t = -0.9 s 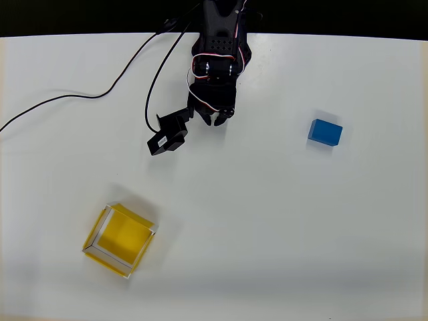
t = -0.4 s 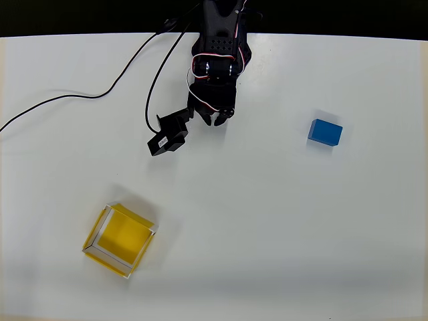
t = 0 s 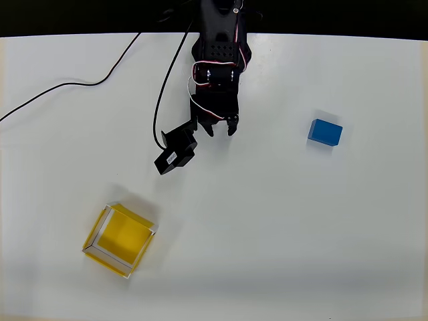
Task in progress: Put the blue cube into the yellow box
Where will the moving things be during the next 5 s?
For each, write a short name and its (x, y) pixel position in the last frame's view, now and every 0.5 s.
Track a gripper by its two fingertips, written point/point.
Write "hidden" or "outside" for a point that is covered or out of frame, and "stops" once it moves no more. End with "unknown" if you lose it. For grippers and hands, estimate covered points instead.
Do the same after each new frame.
blue cube: (325, 132) (325, 132) (325, 132) hidden (325, 132) (324, 132) (324, 132) (305, 154) (254, 209) (175, 237) (104, 243)
gripper: (213, 136)/(225, 135) (265, 170)/(296, 159) (301, 157)/(339, 132) (315, 151)/(345, 119) (319, 147)/(344, 116) (321, 144)/(338, 122) (321, 142)/(331, 129) (308, 162)/(319, 150) (241, 221)/(257, 213) (167, 241)/(185, 240) (92, 247)/(110, 254)

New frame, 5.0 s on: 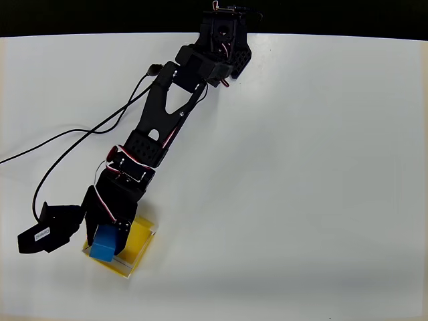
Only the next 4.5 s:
blue cube: (104, 243) (100, 241) (114, 250) (127, 239) (135, 232) stops
gripper: (92, 247)/(110, 254) (90, 242)/(106, 250) (103, 252)/(120, 259) (106, 248)/(129, 258) (111, 265)/(142, 276) (188, 243)/(217, 245) (219, 181)/(224, 180) (217, 159)/(217, 159) (215, 126)/(215, 126) (215, 125)/(215, 125)

